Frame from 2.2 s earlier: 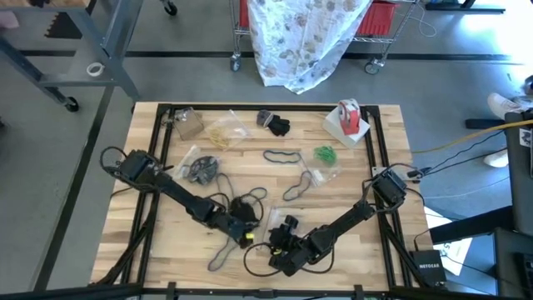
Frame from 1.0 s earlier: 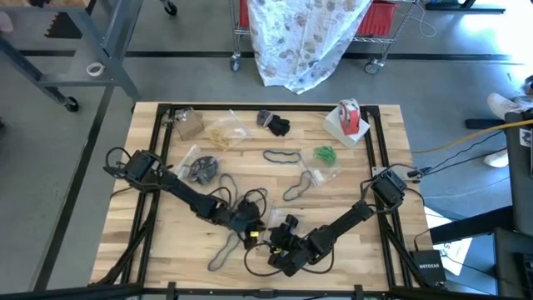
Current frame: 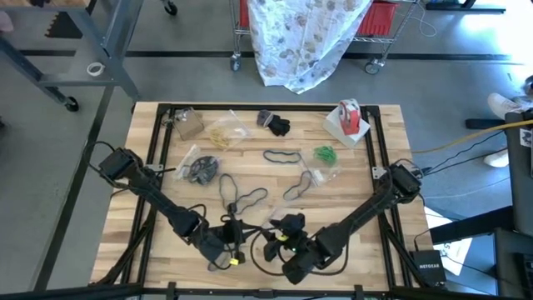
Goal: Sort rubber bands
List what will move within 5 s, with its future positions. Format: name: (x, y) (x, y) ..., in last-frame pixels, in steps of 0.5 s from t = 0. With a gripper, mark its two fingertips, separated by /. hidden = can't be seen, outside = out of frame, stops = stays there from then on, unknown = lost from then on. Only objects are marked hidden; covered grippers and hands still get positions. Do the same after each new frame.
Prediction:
clear plastic zip bag: (279, 220) (279, 217) (281, 215) (285, 212) (285, 212) (281, 209) (266, 204) (256, 206) (252, 205) (246, 215) (239, 228)
robot's left gripper: (261, 228)/(261, 228) (261, 227)/(261, 227) (256, 218)/(256, 218) (260, 226)/(261, 228) (267, 219)/(269, 226) (270, 219)/(270, 220) (253, 198)/(253, 198) (238, 211)/(238, 211) (238, 215)/(238, 215) (239, 208)/(239, 208) (238, 213)/(238, 213)
robot's right gripper: (260, 227)/(269, 220) (263, 225)/(268, 220) (269, 218)/(269, 218) (272, 221)/(272, 221) (272, 221)/(272, 221) (269, 222)/(269, 222) (272, 225)/(272, 225) (272, 226)/(272, 226) (269, 220)/(269, 220) (281, 217)/(284, 209) (264, 245)/(265, 234)

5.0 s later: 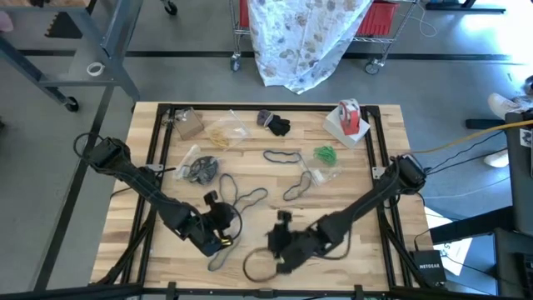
clear plastic zip bag: (239, 228) (244, 234) (238, 235) (230, 233) (235, 225) (242, 219) (239, 217) (243, 217) (246, 217) (243, 214) (239, 214)
robot's left gripper: (238, 213)/(238, 213) (234, 219)/(234, 219) (234, 217)/(234, 217) (233, 217)/(233, 217) (235, 217)/(235, 217) (237, 215)/(237, 218) (228, 213)/(228, 219) (227, 218)/(227, 224) (235, 217)/(235, 219) (229, 228)/(229, 228) (220, 220)/(220, 220)
robot's right gripper: (264, 245)/(265, 234) (263, 243)/(264, 232) (257, 235)/(258, 224) (259, 233)/(261, 222) (261, 228)/(264, 219) (262, 229)/(265, 220) (262, 230)/(265, 221) (262, 229)/(265, 220) (262, 229)/(264, 220) (257, 206)/(259, 197) (288, 196)/(288, 186)

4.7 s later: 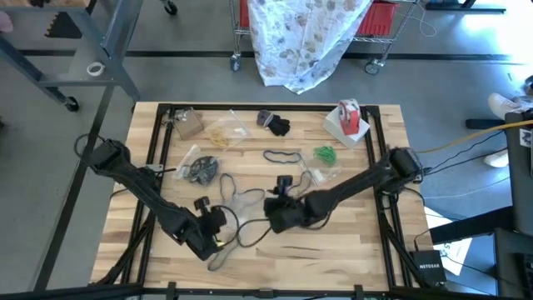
clear plastic zip bag: (242, 213) (236, 215) (236, 215) (237, 214) (238, 213) (239, 217) (238, 219) (237, 220) (239, 214) (240, 208) (237, 203)
gray rubber band: (297, 186) hidden hidden hidden (260, 226) (241, 233) (232, 235) (234, 232) (237, 232) (237, 222) (236, 224)
robot's left gripper: (224, 222)/(224, 222) (219, 221)/(219, 221) (218, 222)/(218, 222) (220, 220)/(220, 220) (224, 219)/(224, 219) (233, 217)/(233, 217) (234, 218)/(234, 218) (232, 222)/(232, 222) (233, 219)/(233, 219) (237, 214)/(237, 214) (239, 213)/(239, 213)
robot's right gripper: (265, 199)/(267, 190) (290, 193)/(289, 182) (292, 200)/(290, 185) (292, 201)/(292, 195) (272, 219)/(272, 219) (240, 241)/(240, 241) (228, 227)/(228, 226) (229, 222)/(229, 221) (240, 228)/(240, 228) (240, 218)/(240, 218) (240, 216)/(240, 216)

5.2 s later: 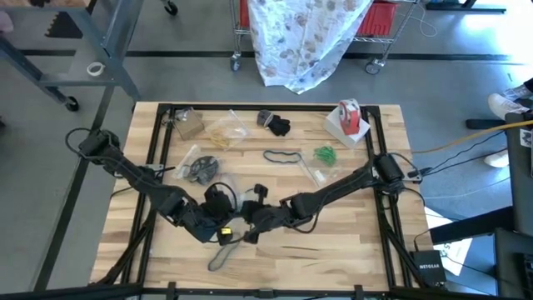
clear plastic zip bag: (236, 200) (236, 201) (237, 202) (237, 202) (237, 202) (237, 205) (232, 224) (226, 246) (234, 233) (240, 213) (234, 213)
gray rubber band: (235, 225) (233, 232) (231, 240) (230, 240) (229, 236) (230, 240) (228, 247) (224, 249) (231, 239) (235, 222) (232, 219)
robot's left gripper: (241, 213)/(241, 213) (231, 209)/(231, 209) (226, 209)/(226, 209) (219, 205)/(219, 205) (218, 204)/(218, 204) (218, 205)/(218, 206) (222, 221)/(222, 221) (228, 226)/(228, 226) (229, 225)/(229, 225) stops
robot's right gripper: (236, 211)/(236, 210) (240, 214)/(243, 204) (253, 233)/(253, 222) (242, 230)/(243, 220) (241, 230)/(241, 216) (244, 228)/(244, 227) (226, 238)/(226, 237) (218, 237)/(218, 236) (225, 228)/(225, 227) (236, 215)/(236, 214) (235, 209)/(235, 209)

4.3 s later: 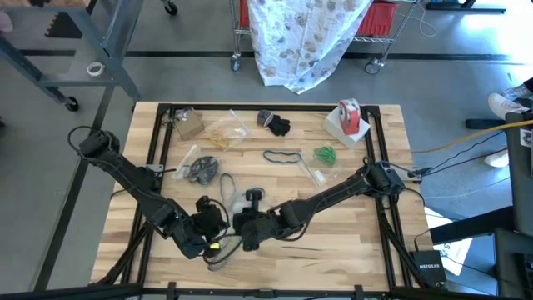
clear plastic zip bag: (242, 213) (236, 213) (231, 213) (227, 215) (230, 212) (229, 210) (229, 209) (230, 210) (233, 213) (238, 215) (239, 215)
gray rubber band: (236, 223) (233, 221) (230, 218) (228, 217) (231, 213) (232, 217) (232, 217) (232, 217) (234, 217) stops
gray rubber band: (249, 199) hidden hidden hidden (249, 199) (249, 199) (245, 197) (242, 207) (238, 220) stops
robot's left gripper: (229, 226)/(229, 226) (230, 227)/(230, 227) (230, 223)/(230, 223) (227, 218)/(227, 218) (217, 216)/(217, 216) (216, 217)/(216, 217) (217, 216)/(217, 216) (217, 216)/(217, 216) (226, 217)/(226, 217) (231, 214)/(231, 214) (236, 220)/(236, 220)
robot's right gripper: (236, 217)/(236, 216) (235, 204)/(235, 203) (232, 210)/(233, 208) (229, 218)/(235, 206) (257, 217)/(256, 204) (254, 198)/(254, 186) (252, 197)/(252, 187) (259, 204)/(259, 203) (249, 233)/(249, 233) (239, 231)/(239, 231) (240, 217)/(240, 217)

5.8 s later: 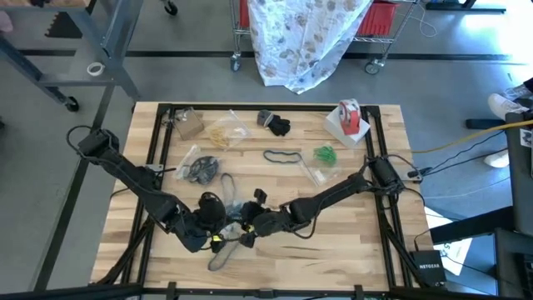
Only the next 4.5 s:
clear plastic zip bag: (233, 214) (224, 212) (219, 215) (217, 214) (217, 214) (219, 216) (228, 207) (230, 205) stops
gray rubber band: (232, 214) (223, 214) (218, 217) (215, 216) (216, 216) (218, 219) (227, 209) (229, 207) stops
gray rubber band: (233, 214) (224, 214) (219, 217) (216, 216) (216, 216) (219, 219) (228, 209) (230, 207) stops
gray rubber band: (224, 252) (224, 252) (224, 252) (223, 252) (222, 252) (223, 250) (223, 245) (221, 240) (219, 237) (221, 241)
robot's left gripper: (235, 220)/(235, 220) (216, 206)/(216, 206) (210, 209)/(210, 209) (210, 209)/(210, 209) (212, 210)/(212, 210) (213, 212)/(213, 212) (218, 204)/(218, 204) (224, 203)/(224, 203) stops
robot's right gripper: (232, 218)/(234, 211) (242, 251)/(241, 238) (242, 241)/(241, 230) (237, 242)/(234, 232) (234, 239)/(230, 229) (234, 231)/(233, 230) (231, 224)/(231, 224) (226, 213)/(226, 212) (223, 225)/(223, 224) (222, 219)/(222, 219)

